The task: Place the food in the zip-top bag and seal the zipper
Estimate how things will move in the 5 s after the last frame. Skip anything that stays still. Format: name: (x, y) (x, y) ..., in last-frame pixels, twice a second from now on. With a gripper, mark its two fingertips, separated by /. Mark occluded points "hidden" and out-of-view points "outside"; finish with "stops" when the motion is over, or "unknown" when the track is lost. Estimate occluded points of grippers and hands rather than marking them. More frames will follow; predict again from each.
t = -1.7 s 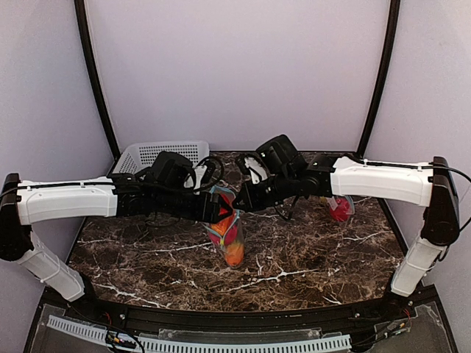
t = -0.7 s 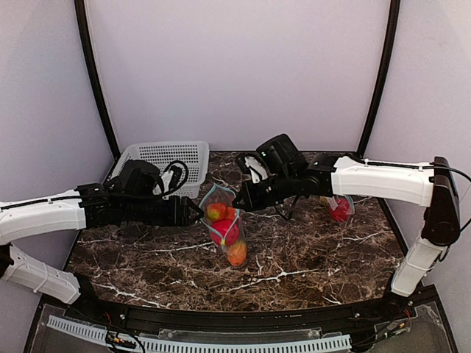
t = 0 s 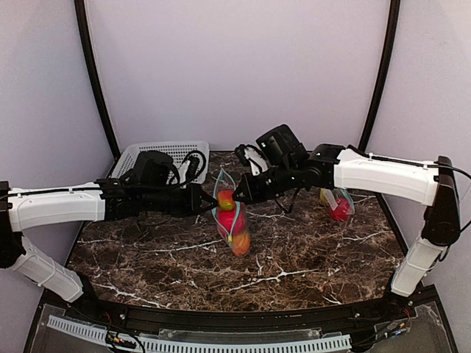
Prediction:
clear zip-top bag with blue zipper: (231, 216) (230, 218) (219, 216) (212, 215) (212, 215) (210, 215) (209, 215) (210, 215) (212, 231) (215, 248) (217, 251)
red-yellow mango: (226, 200) (227, 204) (219, 203) (222, 202) (222, 203) (221, 203) (220, 202) (219, 202) (215, 216) (211, 232) (212, 235)
red apple: (230, 220) (232, 224) (219, 222) (213, 221) (212, 221) (211, 221) (211, 221) (212, 220) (214, 236) (217, 252) (218, 254)
orange-green papaya: (240, 243) (236, 248) (222, 244) (203, 242) (203, 242) (203, 242) (202, 241) (204, 241) (219, 258) (234, 275) (233, 277)
orange-red pepper: (229, 212) (230, 214) (212, 214) (197, 214) (199, 213) (201, 212) (200, 212) (199, 211) (203, 234) (207, 259) (208, 261)
left gripper: (217, 204)/(217, 201) (216, 206)/(216, 203) (210, 200)/(210, 197) (208, 194)/(208, 191) (207, 194)/(207, 191) (207, 194)/(207, 191) (206, 193)/(206, 190) (205, 193)/(205, 190) (196, 195)/(192, 187) (187, 197)/(179, 184) (219, 216)/(216, 202)
right gripper: (233, 199)/(233, 196) (232, 197)/(231, 193) (237, 214)/(234, 207) (235, 235)/(233, 230) (223, 237)/(221, 232) (219, 235)/(216, 231) (219, 235)/(217, 231) (221, 236)/(219, 232) (225, 239)/(224, 235) (229, 242)/(229, 238) (235, 242)/(234, 239)

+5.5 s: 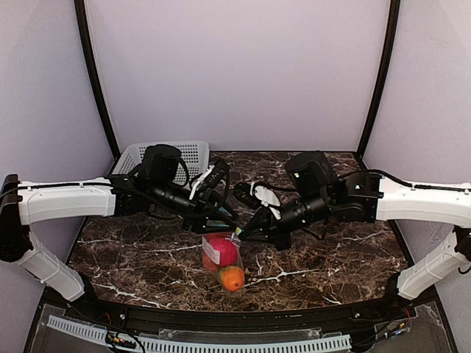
red-yellow mango: (216, 237) (214, 238) (211, 238) (208, 239) (205, 239) stops
orange-green papaya: (232, 277) (235, 277) (238, 277) (242, 274) (246, 271) (247, 267) (249, 265) stops
left gripper: (238, 227)/(238, 216) (241, 229)/(242, 220) (241, 231)/(242, 224) (241, 231)/(242, 226) (241, 230)/(243, 226) (240, 226)/(241, 222) (238, 223)/(240, 219) (236, 222)/(238, 218) (230, 221)/(232, 218) stops
right gripper: (241, 238)/(240, 235) (241, 238)/(241, 235) (243, 237)/(242, 234) (244, 236)/(243, 233) (244, 234)/(244, 231) (245, 229)/(244, 226) (246, 226)/(246, 223) (248, 226)/(249, 221) (248, 232)/(252, 219) (240, 225)/(243, 215) (236, 223)/(238, 216)

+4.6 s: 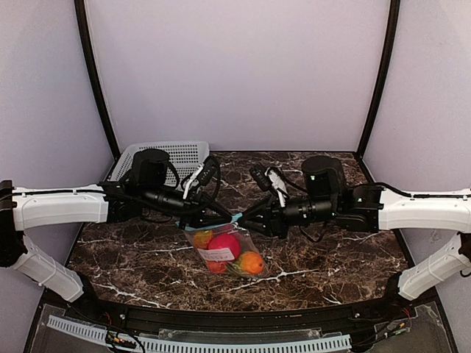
clear zip-top bag with blue zipper: (224, 247) (224, 248) (226, 249) (227, 252) (227, 251) (227, 251) (227, 251) (228, 249) (230, 246) (233, 243) (237, 239)
red-yellow mango: (202, 238) (203, 240) (204, 242) (206, 245) (206, 245) (206, 246) (205, 246) (206, 248) (208, 248) (211, 246) (217, 243)
red apple: (224, 247) (224, 248) (225, 249) (228, 252) (228, 252) (228, 252) (228, 252) (231, 250) (233, 247) (236, 244) (242, 240)
orange-green papaya: (249, 263) (249, 263) (251, 263) (254, 264) (254, 264) (254, 263) (255, 263) (258, 259) (260, 253) (263, 247) (266, 243)
orange-red pepper: (217, 263) (217, 264) (218, 265) (222, 267) (222, 267) (222, 267) (222, 267) (223, 268) (224, 268) (225, 265) (227, 262)
left gripper: (230, 220)/(232, 216) (229, 224)/(230, 214) (229, 224)/(230, 211) (230, 222)/(232, 212) (231, 226)/(233, 219) (232, 226)/(233, 221) (233, 227)/(234, 223) (233, 226)/(234, 223) (231, 226)/(233, 223) (229, 226)/(230, 223) (225, 228)/(227, 225)
right gripper: (238, 224)/(241, 214) (236, 223)/(237, 216) (235, 224)/(235, 220) (236, 225)/(235, 222) (236, 225)/(236, 222) (237, 225)/(236, 223) (237, 226)/(236, 223) (243, 222)/(243, 219) (250, 217)/(249, 214) (257, 212)/(256, 208) (264, 207)/(263, 204)

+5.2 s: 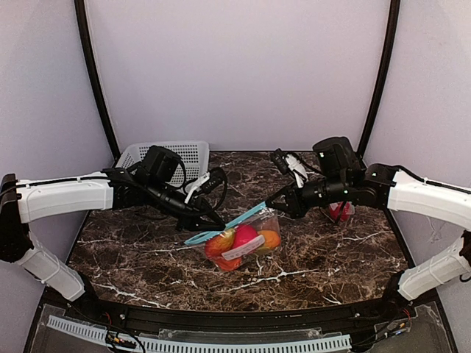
clear zip-top bag with blue zipper: (239, 238) (244, 235) (249, 235) (252, 235) (252, 235) (255, 233) (259, 229) (265, 226) (270, 224) (275, 221) (280, 218)
red-yellow mango: (220, 242) (227, 240) (233, 240) (234, 239) (234, 237) (236, 232) (241, 227) (246, 223) (252, 218) (258, 214) (264, 209)
red apple: (244, 238) (250, 235) (257, 235) (259, 235) (258, 235) (261, 231) (265, 228) (270, 224) (275, 221) (280, 217) (284, 214)
orange-green papaya: (267, 240) (271, 239) (274, 241) (275, 242) (275, 243) (276, 243) (278, 241) (282, 238) (285, 236) (288, 234) (292, 231)
orange-red pepper: (229, 260) (233, 259) (238, 259) (239, 258) (239, 258) (240, 254) (244, 248) (249, 242) (253, 237) (258, 231) (263, 225)
left gripper: (224, 229)/(225, 226) (221, 232)/(222, 229) (217, 234)/(219, 231) (215, 233)/(217, 230) (213, 231)/(214, 228) (213, 226)/(215, 223) (200, 218)/(201, 214) (182, 210)/(184, 204) (164, 202)/(166, 194) (146, 195)/(148, 184) (128, 187)/(131, 174)
right gripper: (266, 204)/(266, 201) (273, 204)/(272, 201) (280, 202)/(279, 199) (282, 202)/(281, 199) (284, 202)/(283, 199) (286, 201)/(286, 198) (296, 198)/(295, 193) (308, 195)/(306, 187) (320, 193)/(317, 181) (331, 190)/(328, 175) (343, 187)/(338, 169)

